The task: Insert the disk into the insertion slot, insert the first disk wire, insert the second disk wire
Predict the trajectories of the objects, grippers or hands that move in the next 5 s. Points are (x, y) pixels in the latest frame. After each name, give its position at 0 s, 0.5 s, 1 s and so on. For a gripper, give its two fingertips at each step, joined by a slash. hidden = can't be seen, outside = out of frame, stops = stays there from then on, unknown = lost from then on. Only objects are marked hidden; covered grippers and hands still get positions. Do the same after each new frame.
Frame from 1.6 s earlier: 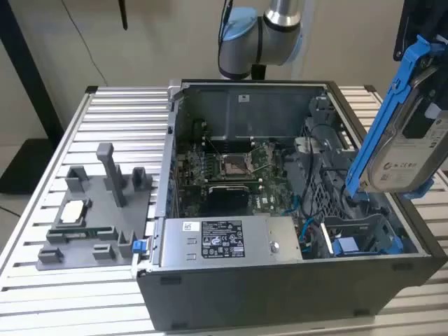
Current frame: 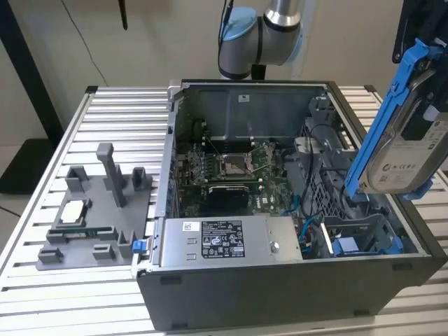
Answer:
hard disk in blue caddy: (415, 129) (412, 135) (409, 141) (406, 147) (405, 150) (403, 153) (400, 159) (397, 164) (395, 167) (394, 168) (392, 171)
black Robotiq gripper: (412, 137)/(407, 128) (408, 143)/(404, 134) (405, 150)/(401, 140) (402, 156)/(398, 146) (400, 159)/(395, 149) (398, 163)/(393, 153) (394, 168)/(390, 158) (391, 172)/(387, 163) (390, 175)/(386, 165) (389, 176)/(385, 167) (387, 180)/(383, 170)

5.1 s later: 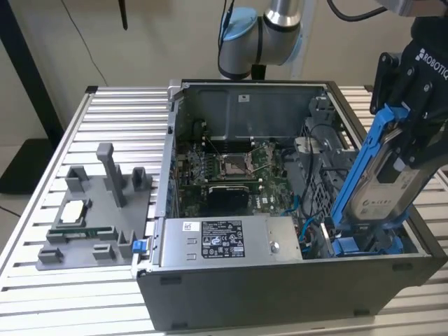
hard disk in blue caddy: (392, 172) (391, 174) (391, 175) (390, 176) (389, 177) (389, 179) (387, 182) (385, 185) (383, 188) (382, 190) (380, 193)
black Robotiq gripper: (386, 181)/(382, 171) (386, 182)/(381, 172) (385, 183)/(381, 173) (385, 183)/(380, 173) (384, 185)/(380, 175) (382, 186)/(378, 176) (381, 189)/(377, 179) (380, 192)/(376, 182) (378, 194)/(374, 184) (376, 197)/(372, 187) (373, 200)/(369, 190)

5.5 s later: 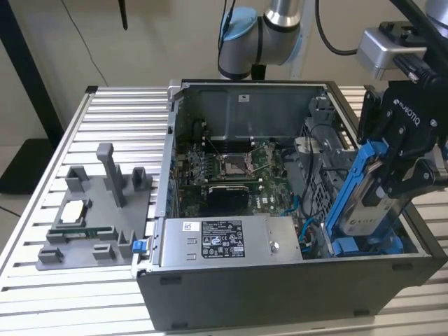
hard disk in blue caddy: (378, 197) (375, 203) (373, 208) (370, 212) (366, 220) (356, 239) (349, 251) stops
black Robotiq gripper: (370, 204)/(367, 194) (367, 209)/(364, 199) (365, 213)/(361, 203) (364, 215)/(360, 202) (365, 217)/(358, 197) (367, 214)/(356, 192) (368, 210)/(355, 187) (366, 203)/(355, 181) (365, 196)/(354, 175) (364, 190)/(354, 169) (362, 188)/(352, 169)

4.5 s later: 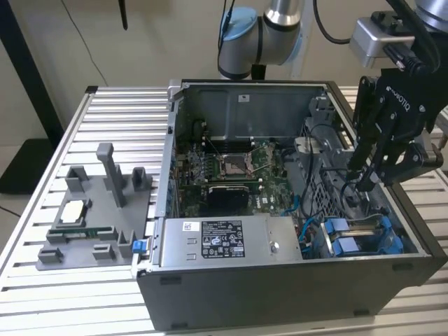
black Robotiq gripper: (364, 190)/(354, 169) (362, 188)/(352, 169) (360, 186)/(351, 170) (357, 184)/(350, 171) (355, 183)/(349, 172) (353, 181)/(348, 172) (352, 179)/(348, 172) (351, 177)/(348, 172) (350, 176)/(347, 171) (351, 178)/(348, 174) (353, 181)/(350, 177)

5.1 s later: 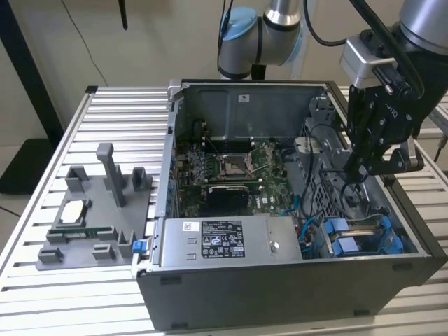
black disk cable: (337, 171) (338, 173) (339, 175) (340, 176) (342, 178) (343, 179) (344, 180) (345, 182) stops
black Robotiq gripper: (353, 181)/(350, 177) (354, 184)/(352, 180) (356, 187)/(353, 183) (358, 190)/(355, 185) (360, 193)/(357, 188) (362, 195)/(359, 191) (364, 198)/(361, 193) (366, 201)/(363, 196) (367, 203)/(365, 198) stops

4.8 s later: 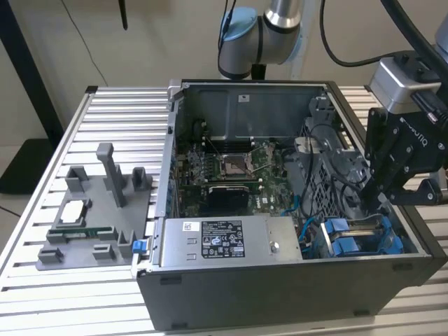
black Robotiq gripper: (367, 203)/(365, 198) (367, 205)/(365, 201) (367, 208)/(364, 203) (367, 210)/(364, 206) (367, 212)/(364, 207) (367, 214)/(364, 209) (367, 216)/(364, 211) (368, 218)/(365, 213) stops

